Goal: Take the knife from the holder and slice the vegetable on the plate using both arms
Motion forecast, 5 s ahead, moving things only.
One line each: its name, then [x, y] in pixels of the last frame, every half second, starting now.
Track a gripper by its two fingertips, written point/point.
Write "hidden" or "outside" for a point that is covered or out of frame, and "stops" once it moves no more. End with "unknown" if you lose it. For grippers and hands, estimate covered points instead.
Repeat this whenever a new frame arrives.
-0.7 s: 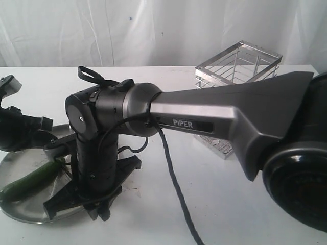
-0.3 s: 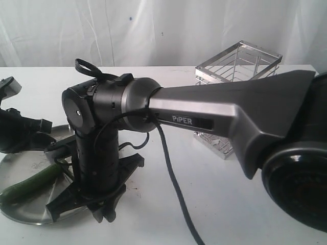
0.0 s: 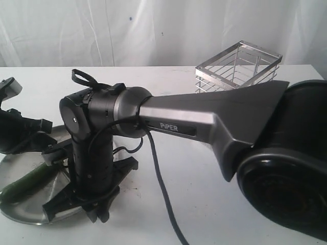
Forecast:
black knife: [74, 184] [71, 174] [72, 155] [76, 133] [85, 134] [92, 138] [76, 153] [77, 157] [75, 169] [64, 177] [64, 177]
cucumber slice: [65, 162] hidden hidden hidden hidden [71, 154] [71, 154] [71, 154] [71, 154] hidden [71, 152]
robot's left gripper: [57, 148]/[58, 147] [58, 150]/[60, 149] [59, 123]/[60, 122] [42, 88]/[44, 87] [16, 78]/[18, 77] outside outside outside outside outside outside
robot's right gripper: [91, 222]/[100, 215] [79, 213]/[88, 207] [90, 167]/[99, 161] [89, 162]/[99, 157] [97, 165]/[107, 160] [108, 174]/[118, 168] [93, 193]/[102, 187] [86, 187]/[95, 181] [77, 186]/[97, 174] [73, 135]/[81, 131] [110, 122]/[110, 122]

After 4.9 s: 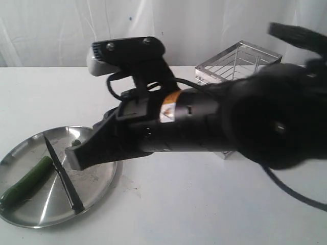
robot's right gripper: [99, 134]/[99, 134] [126, 96]/[126, 96] [126, 95]/[127, 95] [200, 105]/[200, 105] [323, 177]/[323, 177] [324, 189]/[324, 189] stops

